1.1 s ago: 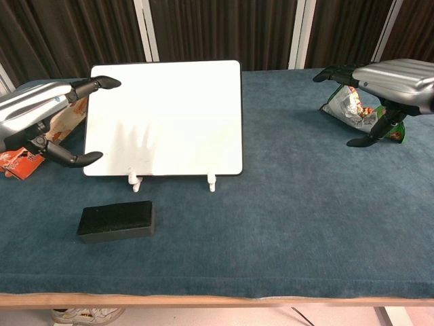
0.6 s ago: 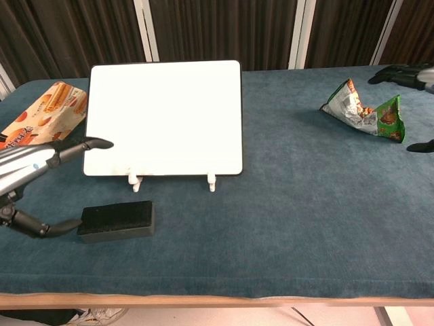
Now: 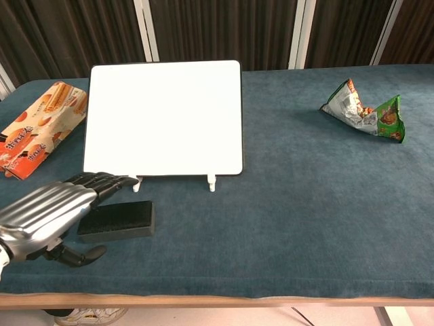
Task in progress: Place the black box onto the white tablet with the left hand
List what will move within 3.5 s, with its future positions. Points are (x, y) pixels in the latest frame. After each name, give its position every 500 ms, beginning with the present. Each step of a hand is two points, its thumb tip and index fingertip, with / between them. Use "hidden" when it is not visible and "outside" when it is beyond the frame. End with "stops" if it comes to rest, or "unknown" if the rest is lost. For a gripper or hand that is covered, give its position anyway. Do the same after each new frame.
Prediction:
black box: (116, 221) (115, 222) (116, 202) (117, 145) (144, 107) (151, 117) (152, 121) (152, 121)
left robot hand: (106, 249)/(138, 181) (108, 244)/(130, 204) (111, 223)/(128, 182) (114, 168)/(125, 124) (140, 126)/(150, 88) (147, 135)/(158, 100) (145, 143)/(158, 79) (103, 157)/(120, 78)

